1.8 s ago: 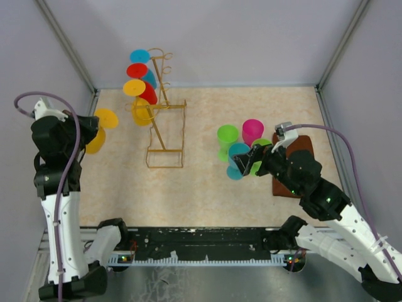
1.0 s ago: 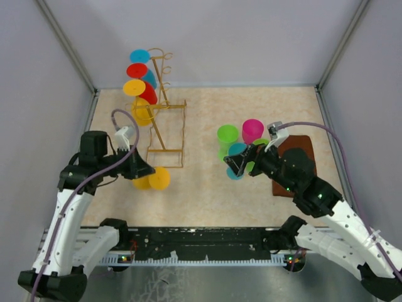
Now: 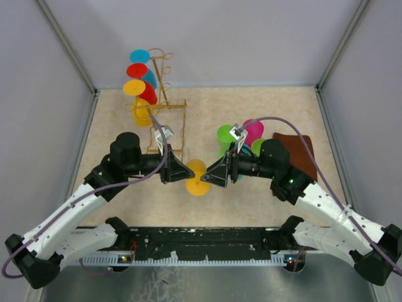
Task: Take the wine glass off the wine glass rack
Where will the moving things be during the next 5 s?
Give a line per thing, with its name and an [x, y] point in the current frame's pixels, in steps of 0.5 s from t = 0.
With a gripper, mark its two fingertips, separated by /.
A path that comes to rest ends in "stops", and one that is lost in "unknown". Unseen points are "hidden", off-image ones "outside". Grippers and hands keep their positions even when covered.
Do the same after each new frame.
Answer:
yellow wine glass: [197, 174] [200, 169] [205, 162] [207, 156] [200, 158] [203, 175] [207, 186] [206, 190] [205, 183] [203, 176] [204, 169]
robot's left gripper: [194, 174]/[194, 174] [195, 170]/[195, 170] [198, 177]/[198, 179] [204, 180]/[204, 180] [195, 186]/[195, 186] [191, 206]/[191, 206] [191, 214]/[191, 214] [189, 215]/[189, 215] [189, 207]/[186, 219] [185, 187]/[187, 212] [179, 185]/[184, 208]
robot's right gripper: [201, 177]/[206, 170] [204, 177]/[204, 176] [209, 173]/[210, 173] [211, 172]/[211, 170] [230, 150]/[244, 142] [226, 146]/[240, 144] [216, 163]/[218, 158] [217, 176]/[216, 174] [214, 179]/[214, 179] [211, 164]/[211, 164] [208, 162]/[208, 162]

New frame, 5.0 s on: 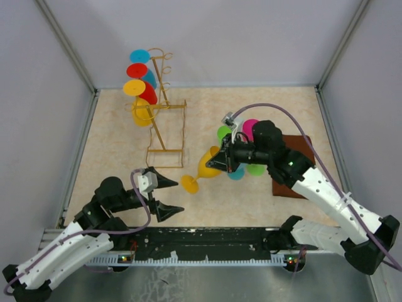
yellow wine glass: [204, 169] [205, 162] [203, 154] [203, 147] stops
robot's left gripper: [178, 185]/[184, 208] [166, 172]/[180, 187] [159, 165]/[175, 175] [152, 161]/[170, 169] [147, 157]/[167, 163] [142, 149]/[164, 154] [150, 127]/[172, 135] [117, 86]/[142, 85] [96, 97]/[111, 88] [114, 100]/[122, 92] [119, 96]/[123, 91]
robot's right gripper: [207, 164]/[207, 163] [200, 162]/[201, 161] [197, 153]/[197, 153] [193, 147]/[194, 146] [194, 146]/[196, 144] [195, 144]/[200, 140] [209, 152]/[225, 141] [217, 158]/[236, 147] [222, 159]/[242, 148] [223, 160]/[243, 150] [223, 160]/[243, 152]

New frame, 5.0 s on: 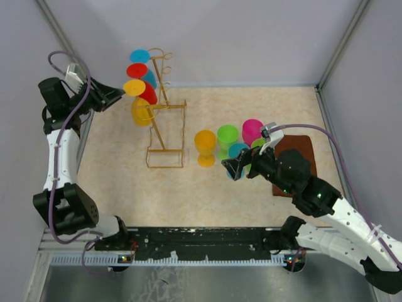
yellow wine glass: [139, 105] [139, 105] [139, 106] [140, 105] [137, 101] [132, 99] [131, 99] [129, 98] [122, 98] [103, 108] [108, 138]
robot's left gripper: [120, 96]/[123, 91] [123, 92]/[125, 88] [124, 88]/[125, 87] [126, 90]/[127, 88] [126, 87]/[126, 87] [124, 84]/[124, 84] [121, 82]/[121, 82] [118, 82]/[118, 82] [114, 82]/[114, 82] [98, 96]/[98, 96] [107, 127]/[107, 127]

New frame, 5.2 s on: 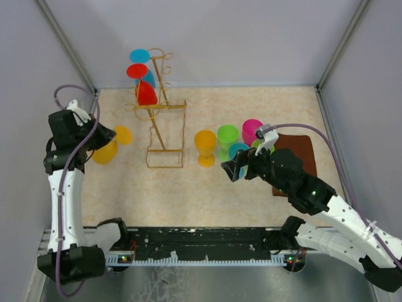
yellow wine glass: [110, 147] [137, 165] [173, 179] [185, 175] [196, 171] [199, 166] [201, 161] [204, 158] [203, 167] [205, 178] [203, 183]
robot's left gripper: [114, 132]/[114, 132] [145, 155]/[145, 155] [173, 188]/[173, 188] [183, 188]/[183, 188] [190, 174]/[190, 174] [189, 171]/[189, 172] [193, 175]/[194, 177] [198, 181]/[198, 181] [191, 196]/[191, 196] [188, 206]/[188, 206] [186, 209]/[186, 209]
robot's right gripper: [222, 163]/[243, 155] [215, 163]/[235, 155] [208, 162]/[225, 154] [200, 177]/[209, 163] [200, 184]/[204, 173] [201, 177]/[201, 177] [203, 173]/[203, 173] [205, 171]/[208, 165] [219, 149]/[236, 139] [218, 147]/[226, 144] [220, 170]/[217, 164]

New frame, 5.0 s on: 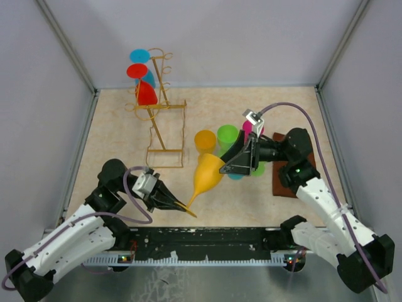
yellow wine glass: [203, 182] [202, 188] [203, 189] [205, 179] [213, 173] [215, 171] stops
robot's left gripper: [187, 209]/[187, 209] [185, 212]/[185, 212] [185, 211]/[184, 213] [185, 189]/[180, 217] [178, 168]/[183, 196] [168, 155]/[180, 178] [166, 154]/[179, 175] [165, 154]/[179, 174] [163, 151]/[177, 171] [153, 143]/[170, 161] [154, 138]/[172, 153]
robot's right gripper: [219, 169]/[217, 163] [219, 178]/[216, 173] [216, 179]/[216, 178] [215, 170]/[215, 170] [218, 169]/[218, 169] [213, 176]/[213, 176] [211, 170]/[212, 170] [207, 169]/[207, 168] [204, 171]/[206, 169] [205, 170]/[209, 167] [202, 164]/[209, 158]

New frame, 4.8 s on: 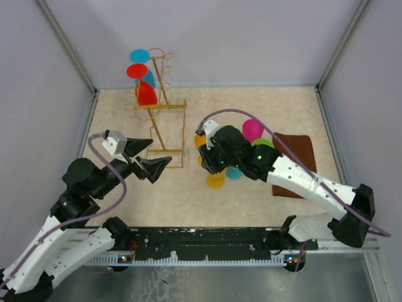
robot's left gripper: [153, 140]/[171, 156] [151, 129]/[171, 141] [142, 100]/[168, 109] [108, 77]/[132, 74] [108, 77]/[122, 69] [125, 79]/[131, 72] [124, 72]/[128, 66] [125, 71]/[128, 67] [125, 73]/[128, 68] [128, 72]/[129, 70] [129, 69]/[129, 69]
robot's right gripper: [202, 165]/[207, 160] [212, 161]/[228, 148] [218, 162]/[236, 148] [221, 165]/[240, 150] [226, 165]/[246, 153] [227, 168]/[246, 156] stops

